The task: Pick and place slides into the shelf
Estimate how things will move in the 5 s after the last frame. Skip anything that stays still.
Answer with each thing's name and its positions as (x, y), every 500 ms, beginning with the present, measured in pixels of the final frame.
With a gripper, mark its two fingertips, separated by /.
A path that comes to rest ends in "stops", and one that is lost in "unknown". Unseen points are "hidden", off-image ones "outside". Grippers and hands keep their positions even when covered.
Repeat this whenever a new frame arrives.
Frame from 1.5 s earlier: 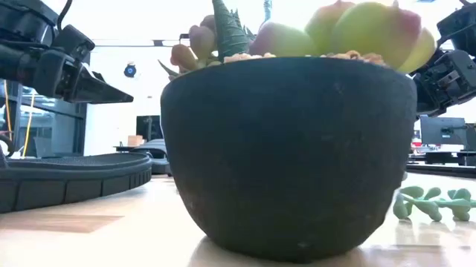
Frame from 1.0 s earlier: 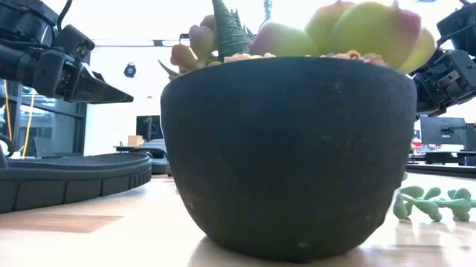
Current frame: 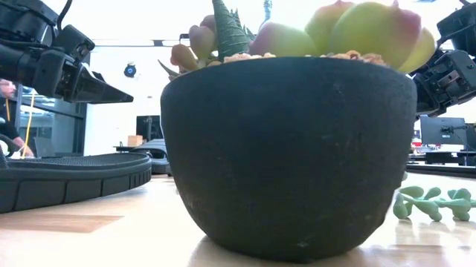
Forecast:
robot's left gripper: (132, 99)/(128, 98) (132, 99)/(128, 98) (132, 99)/(128, 98) (132, 99)/(128, 98) (132, 99)/(128, 98) (132, 99)/(128, 98) (132, 99)/(128, 98) (132, 99)/(128, 98) (132, 99)/(128, 98) (132, 98)/(128, 96) (133, 95)/(132, 84)
robot's right gripper: (367, 115)/(364, 117) (367, 115)/(364, 117) (367, 115)/(364, 117) (367, 115)/(364, 117) (367, 115)/(364, 117) (367, 115)/(364, 117) (367, 115)/(364, 117) (367, 115)/(364, 117) (367, 115)/(364, 116) (366, 112)/(362, 112) (355, 76)/(352, 79)

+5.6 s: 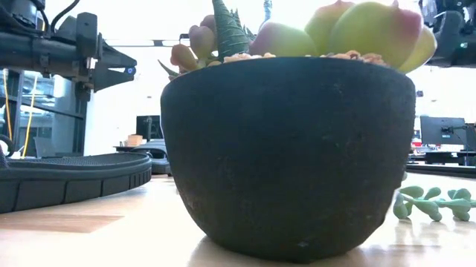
robot's left gripper: (132, 77)/(137, 65) (135, 73)/(138, 59) (136, 70)/(138, 54) (137, 74)/(138, 61) stops
robot's right gripper: (350, 47)/(348, 48) (342, 55)/(341, 55) (339, 69)/(338, 69) (341, 81)/(341, 79) (350, 96)/(350, 93) (349, 110)/(350, 104) (346, 127)/(348, 122) (342, 138)/(346, 129) (335, 153)/(337, 140) (338, 160)/(342, 148) (342, 155)/(346, 144)

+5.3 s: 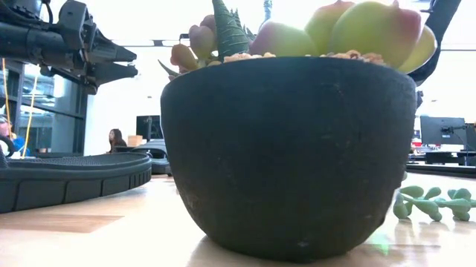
black slide sandal: hidden hidden hidden hidden hidden hidden (335, 31) (317, 20) (289, 8) (268, 3) (250, 2)
robot's left gripper: (137, 72)/(138, 60) (137, 72)/(138, 60) (137, 72)/(138, 60) (137, 72)/(138, 60) (136, 75)/(137, 63) (136, 75)/(137, 63) (138, 39)/(134, 31) (138, 16)/(128, 8) (163, 18)/(153, 10) (195, 11)/outside outside
robot's right gripper: (343, 153)/(347, 143) (350, 155)/(354, 148) (349, 154)/(349, 154) (342, 149)/(342, 149) (335, 132)/(335, 132) (322, 107)/(322, 107) (308, 66)/(308, 66) (307, 32)/(307, 32) (300, 10)/(300, 10) outside outside

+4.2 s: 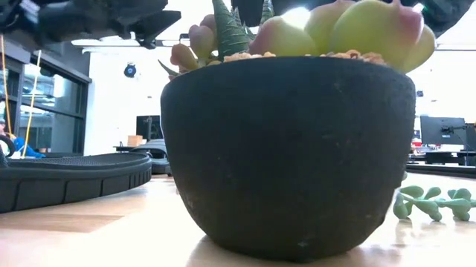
black slide sandal: (277, 4) (260, 3) (242, 1) (240, 2) (238, 2) (238, 2) (237, 1) (238, 5) (239, 10) (236, 12) (218, 33)
robot's left gripper: (181, 14)/(173, 3) (197, 1)/outside outside outside outside (218, 1)/outside outside (213, 1)/outside (215, 21)/(214, 19) (193, 25)/(192, 25) (189, 45)/(188, 46)
robot's right gripper: outside outside outside outside outside outside outside outside (245, 17)/(240, 26) (255, 31)/(251, 39) (259, 26)/(255, 35)

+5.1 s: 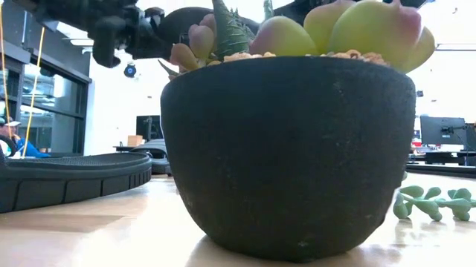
black slide sandal: (214, 38) (216, 54) (217, 67) hidden (227, 73) (228, 72) hidden hidden hidden hidden hidden
robot's left gripper: (187, 52)/(186, 54) (186, 57)/(185, 59) (194, 78)/(192, 81) (203, 90)/(201, 92) (205, 76)/(203, 79) (208, 81)/(206, 84) (216, 114)/(214, 118) (213, 119)/(210, 123) (213, 120)/(204, 132) (212, 123)/(195, 146) (200, 136)/(184, 158)
robot's right gripper: (261, 23)/(257, 32) (270, 11)/(266, 20) (270, 11)/(266, 20) (271, 14)/(267, 23) (271, 14)/(267, 23) (271, 12)/(267, 21) (271, 12)/(267, 21) (271, 12)/(267, 21) (271, 12)/(267, 21) (271, 13)/(267, 22) (274, 21)/(269, 30)

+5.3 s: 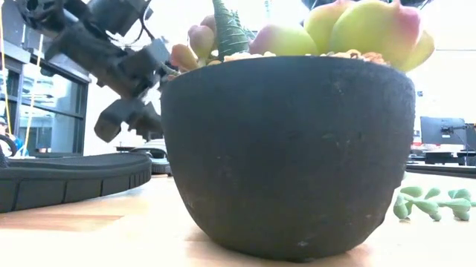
robot's left gripper: (196, 116)/(185, 134) (191, 60)/(189, 66) (193, 15)/(195, 5) (191, 24)/(193, 16) (191, 24)/(193, 16) (191, 24)/(193, 16) (191, 24)/(193, 16) (191, 24)/(193, 16) (184, 39)/(188, 35) (172, 61)/(175, 61) (169, 65)/(172, 66)
robot's right gripper: (281, 35)/(276, 44) (278, 53)/(273, 62) (279, 80)/(274, 89) (288, 93)/(281, 105) (301, 109)/(295, 120) (300, 127)/(296, 136) (291, 130)/(287, 137) (277, 120)/(274, 127) (267, 113)/(265, 119) (261, 78)/(259, 86) (291, 53)/(287, 63)

